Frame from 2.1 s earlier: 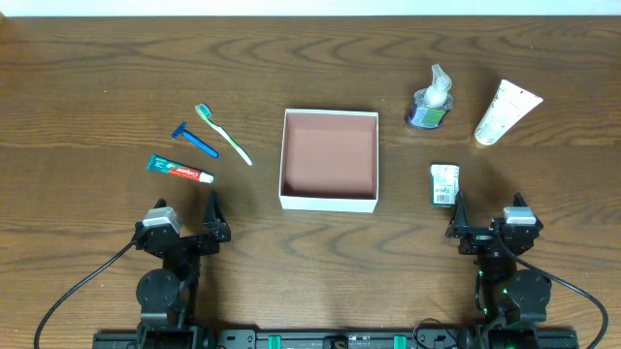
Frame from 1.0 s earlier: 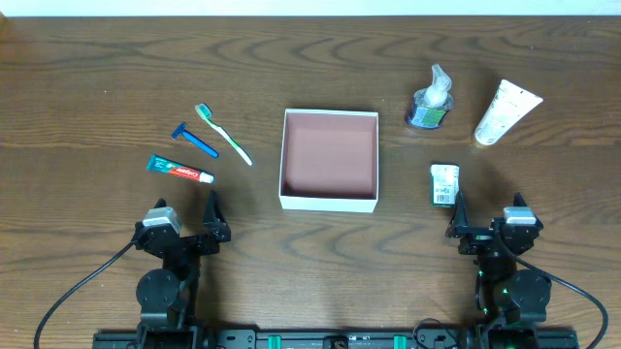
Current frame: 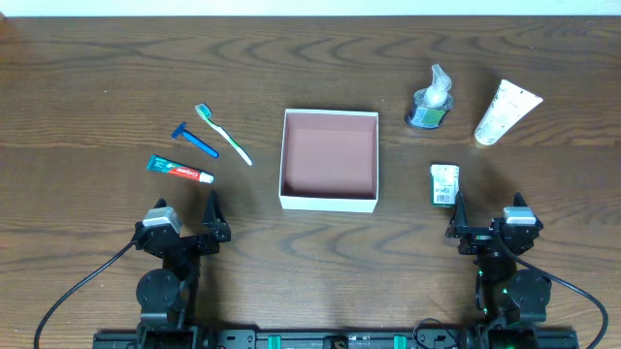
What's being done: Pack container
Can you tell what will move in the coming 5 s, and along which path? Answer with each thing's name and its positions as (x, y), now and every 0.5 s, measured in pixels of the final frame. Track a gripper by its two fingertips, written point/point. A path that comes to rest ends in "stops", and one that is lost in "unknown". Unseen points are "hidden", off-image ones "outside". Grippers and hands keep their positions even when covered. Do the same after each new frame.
robot's right gripper: (460, 194)/(514, 195) (460, 194)/(514, 195) (459, 194)/(513, 194) (437, 201)/(486, 190) (452, 169)/(509, 153) (440, 125)/(491, 114) (489, 91)/(550, 91) (435, 78)/(486, 66) (410, 72)/(454, 59) (415, 85)/(455, 77) (418, 86)/(452, 81)

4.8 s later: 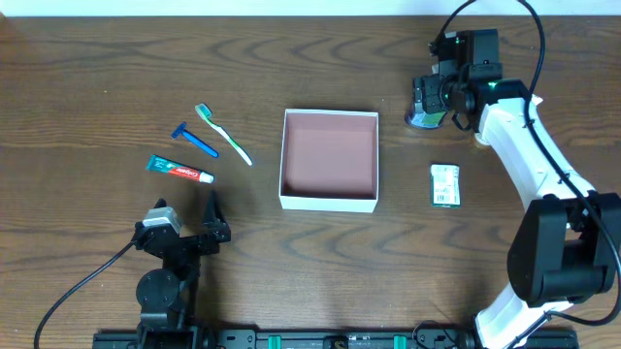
clear soap pump bottle: (431, 101) (431, 101) (432, 91) (433, 82) (403, 82) (361, 97) (318, 112) (301, 117) stops
robot's right gripper: (415, 90)/(452, 84) (425, 82)/(446, 79) (432, 82)/(440, 80) (432, 66)/(440, 65) (375, 30)/(385, 25) (308, 70)/(317, 65) (291, 87)/(299, 83) (290, 95)/(298, 91) (289, 92)/(297, 88) (287, 98)/(297, 91) (281, 98)/(302, 85)

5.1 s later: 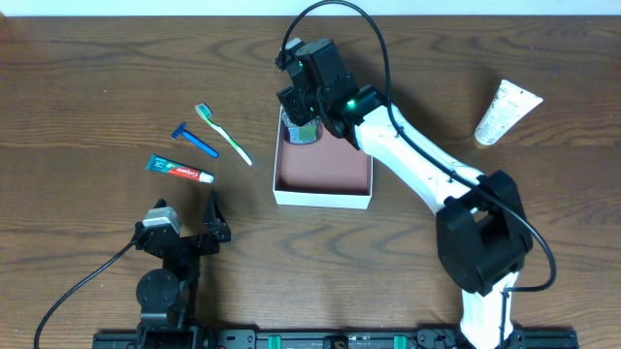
white tube with gold cap: (505, 112) (505, 112) (505, 112) (505, 112) (496, 125) (473, 180) (510, 204) stops
small green and white packet: hidden (444, 185) (444, 185) (444, 185) (444, 185) (441, 186) (430, 190) stops
robot's right gripper: (280, 97)/(303, 83) (337, 74)/(369, 63) (440, 60)/(478, 62) (519, 62)/(562, 62) (517, 85)/(551, 86) (509, 81)/(542, 80) (493, 119)/(525, 133) (504, 161)/(545, 179) (482, 194)/(518, 211) (479, 201)/(514, 218) (487, 190)/(525, 205)

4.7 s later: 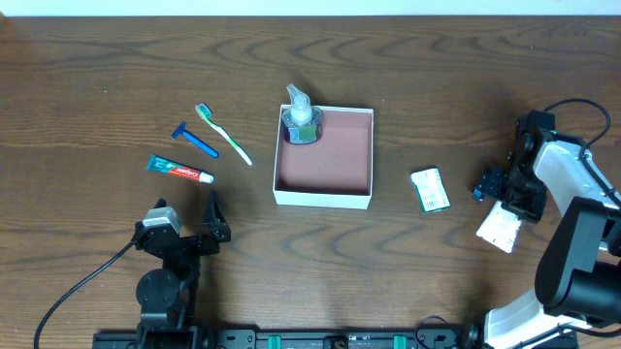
white tube with gold cap: (511, 204) (510, 203) (509, 202) (509, 199) (510, 196) (510, 192) (515, 158) (509, 115) (452, 56) (420, 24) (403, 26)
robot's right gripper: (482, 202)/(517, 218) (487, 193)/(525, 207) (481, 209)/(519, 224) (479, 221)/(513, 238) (481, 223)/(505, 236) (490, 224)/(497, 228) (484, 205)/(492, 209) (482, 154)/(488, 158) (415, 95)/(419, 95) (394, 50)/(396, 54) (368, 53)/(368, 53)

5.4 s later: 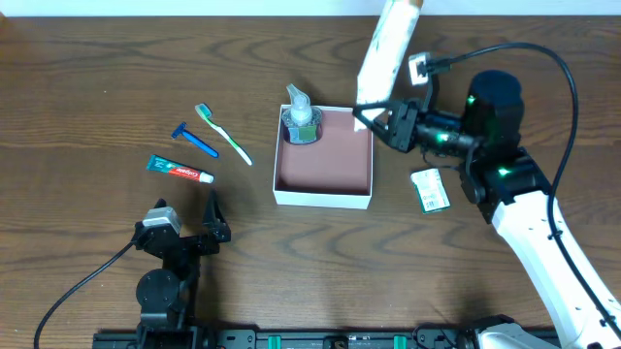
white tube with gold cap: (387, 54) (377, 95) (386, 85) (390, 79) (378, 105) (376, 143) (372, 155) (368, 160) (362, 163) (357, 165) (356, 169)
robot's right gripper: (355, 108)/(359, 107) (355, 141)/(362, 139) (372, 140)/(381, 137) (407, 134)/(418, 132) (384, 157)/(393, 155) (393, 192)/(402, 189) (389, 197)/(398, 194) (384, 199)/(392, 196) (381, 202)/(389, 199) (376, 202)/(384, 198) (373, 203)/(383, 198)

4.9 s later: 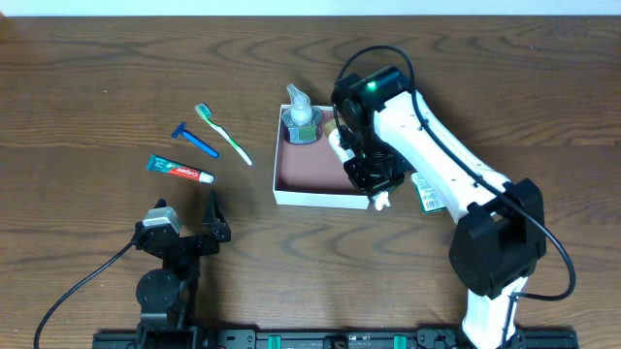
white tube with gold cap: (355, 165) (359, 186) (359, 186) (359, 186) (359, 186) (356, 184) (347, 179) (342, 174) (342, 174) (338, 173) (336, 172)
robot's right gripper: (374, 201)/(382, 197) (368, 212)/(395, 200) (353, 188)/(390, 175) (376, 163)/(414, 171) (360, 195)/(391, 209) (367, 192)/(394, 207) (375, 197)/(378, 199) (365, 191)/(389, 202) (365, 186)/(389, 194) (365, 180)/(384, 186) (368, 180)/(385, 184)

